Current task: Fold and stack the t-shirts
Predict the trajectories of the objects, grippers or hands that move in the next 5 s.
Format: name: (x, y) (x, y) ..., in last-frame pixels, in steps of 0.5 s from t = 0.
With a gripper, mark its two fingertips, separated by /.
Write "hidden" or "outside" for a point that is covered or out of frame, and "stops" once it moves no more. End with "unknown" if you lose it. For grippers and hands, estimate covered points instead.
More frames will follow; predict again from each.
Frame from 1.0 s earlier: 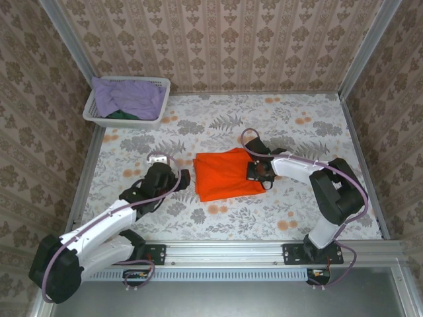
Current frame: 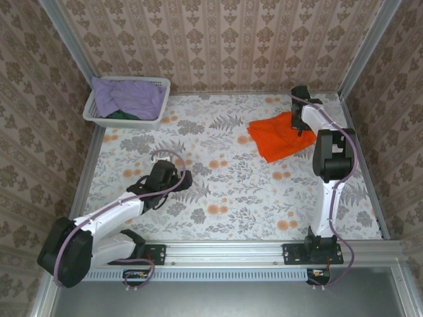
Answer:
folded orange t-shirt: (282, 135) (297, 132) (312, 128) (315, 127) (315, 126) (315, 121) (313, 118) stops
robot's left gripper: (164, 179)/(186, 175) (169, 178)/(191, 175) (172, 177)/(193, 175) (174, 176)/(195, 174) (175, 176)/(196, 174) (176, 176)/(197, 175) (177, 176)/(198, 175) (182, 163)/(205, 165) (132, 122)/(161, 118) (98, 159)/(120, 148) (118, 157)/(140, 152)
robot's right gripper: (307, 127)/(308, 127) (335, 122)/(335, 122) (335, 125)/(348, 129) (322, 111)/(335, 118) (309, 122)/(320, 127) (305, 113)/(315, 118) (303, 102)/(313, 111) (306, 96)/(320, 108) (300, 129)/(323, 138) (288, 142)/(312, 145) (284, 146)/(307, 147)

